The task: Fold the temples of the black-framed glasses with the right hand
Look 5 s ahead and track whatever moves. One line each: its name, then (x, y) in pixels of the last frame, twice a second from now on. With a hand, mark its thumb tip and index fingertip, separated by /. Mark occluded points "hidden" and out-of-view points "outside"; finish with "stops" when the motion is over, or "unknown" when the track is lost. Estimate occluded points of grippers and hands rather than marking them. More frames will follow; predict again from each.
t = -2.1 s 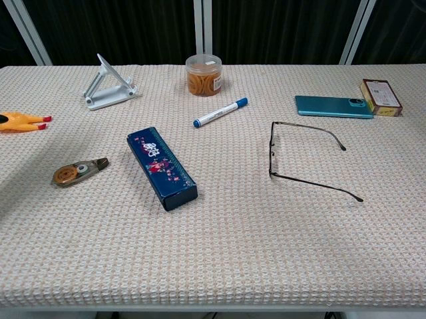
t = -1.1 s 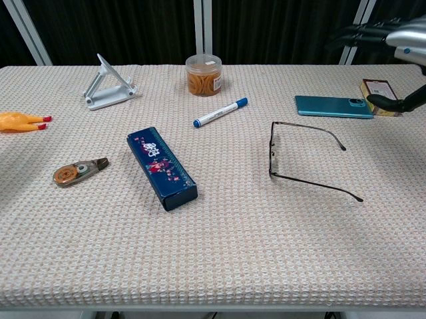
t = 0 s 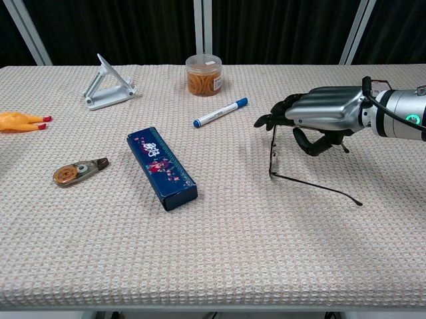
black-framed glasses: (304, 158) (319, 166) (325, 164) (327, 163) (327, 163) (327, 163) (320, 149) (309, 136) (308, 131) stops
right robot hand: (296, 130)/(256, 126) (325, 131)/(283, 127) (353, 124)/(309, 118) (368, 108)/(325, 107) (370, 118)/(343, 137) (345, 130)/(317, 143) (329, 129)/(304, 142) (319, 118)/(288, 121) (317, 64)/(275, 54) outside outside

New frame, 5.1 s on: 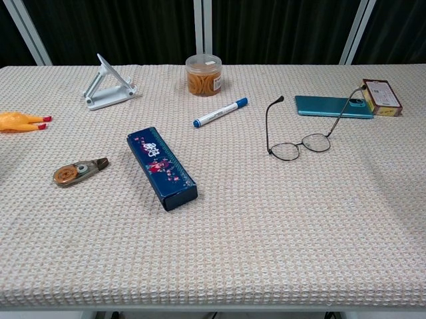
black-framed glasses: (308, 130) (308, 130) (302, 134) (300, 142) (298, 140) (298, 140) (298, 140) (298, 140) (300, 141) (302, 145) (304, 147)
right robot hand: outside (403, 112)/(362, 88) (360, 129)/(322, 108) (336, 151)/(298, 133) (332, 133)/(292, 112) (342, 99)/(288, 61) (293, 145)/(241, 120) (281, 143)/(239, 122) (304, 139)/(266, 119) (321, 143)/(286, 125) (324, 144)/(289, 126)

